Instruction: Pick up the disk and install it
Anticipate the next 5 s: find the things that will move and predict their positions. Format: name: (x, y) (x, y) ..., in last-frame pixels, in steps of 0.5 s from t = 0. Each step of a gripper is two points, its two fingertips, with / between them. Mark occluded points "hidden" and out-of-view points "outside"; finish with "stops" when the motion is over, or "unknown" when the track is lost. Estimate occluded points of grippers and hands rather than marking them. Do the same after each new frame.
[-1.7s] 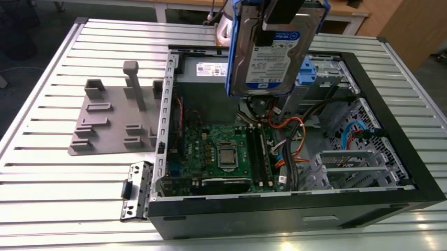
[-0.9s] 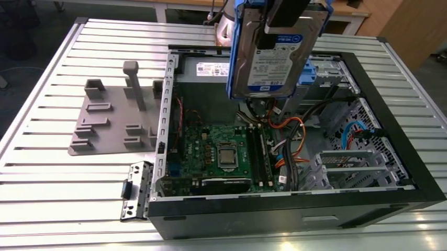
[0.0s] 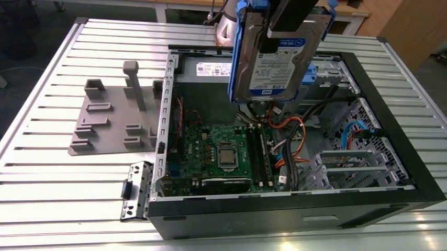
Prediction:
hard disk in blue caddy: (279, 53) (281, 57) (283, 62) (285, 68) (286, 74) (287, 79) (290, 84) (294, 89) (297, 93) (302, 96) (306, 98)
gripper: (262, 38)/(266, 50) (263, 42)/(268, 54) (265, 48)/(270, 61) (267, 55)/(271, 70) (267, 61)/(272, 76) (268, 67)/(273, 82) (269, 72)/(274, 89) (270, 78)/(275, 96) (277, 81)/(282, 98) (284, 83)/(289, 100) (286, 86)/(291, 103)

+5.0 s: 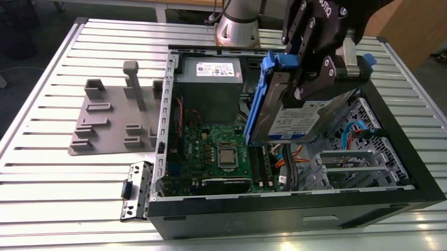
hard disk in blue caddy: (306, 98) (315, 99) (325, 100) (335, 100) (344, 101) (353, 102) (362, 103) (372, 104) (380, 106) (386, 108) (392, 110)
gripper: (286, 86)/(291, 103) (296, 87)/(301, 104) (306, 88)/(312, 105) (315, 88)/(321, 105) (324, 89)/(330, 106) (332, 90)/(340, 107) (342, 91)/(349, 108) (352, 91)/(360, 108) (362, 92)/(370, 109) (372, 93)/(382, 109) (382, 94)/(391, 110)

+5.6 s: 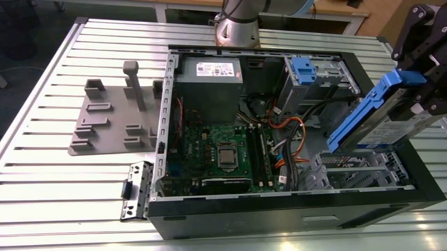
hard disk in blue caddy: (400, 112) (402, 120) (403, 124) (403, 124) (402, 125) (401, 127) (397, 129) (393, 131) (389, 131) (386, 132) (382, 134)
gripper: (388, 99)/(398, 116) (393, 107)/(403, 125) (395, 110)/(405, 128) (395, 110)/(406, 128) (395, 110)/(406, 128) (393, 113)/(403, 131) (389, 116)/(399, 134) (385, 118)/(395, 136) (382, 117)/(391, 135) (380, 118)/(389, 135) (377, 120)/(386, 137)

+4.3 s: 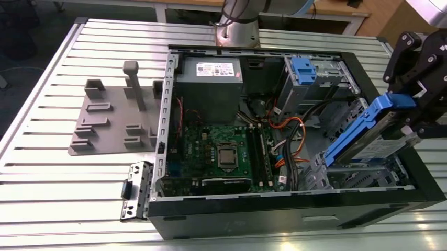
hard disk in blue caddy: (387, 131) (384, 133) (381, 135) (377, 137) (374, 139) (371, 141) (368, 143) (361, 149) (351, 156) (349, 159) (347, 162)
gripper: (381, 117)/(390, 134) (378, 119)/(387, 136) (374, 123)/(383, 140) (372, 125)/(380, 142) (368, 129)/(376, 145) (365, 132)/(372, 148) (362, 135)/(369, 151) (360, 136)/(367, 152) (360, 135)/(368, 154) (359, 134)/(369, 155) (361, 139)/(366, 150)

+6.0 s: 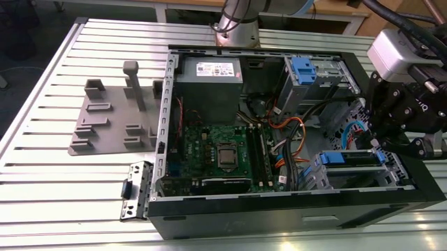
gripper: (363, 145)/(363, 145) (370, 146)/(370, 146) (374, 148)/(374, 148) (378, 149)/(378, 149) (379, 149)/(379, 149) (379, 149)/(379, 149) (379, 148)/(379, 149) (376, 142)/(382, 155) (374, 138)/(385, 159) (377, 137)/(388, 158) (380, 134)/(391, 155)

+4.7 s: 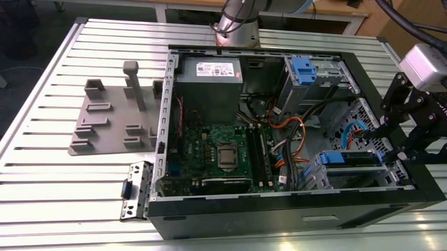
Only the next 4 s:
gripper: (379, 136)/(389, 157) (380, 132)/(391, 153) (380, 128)/(390, 148) (379, 124)/(390, 144) stops

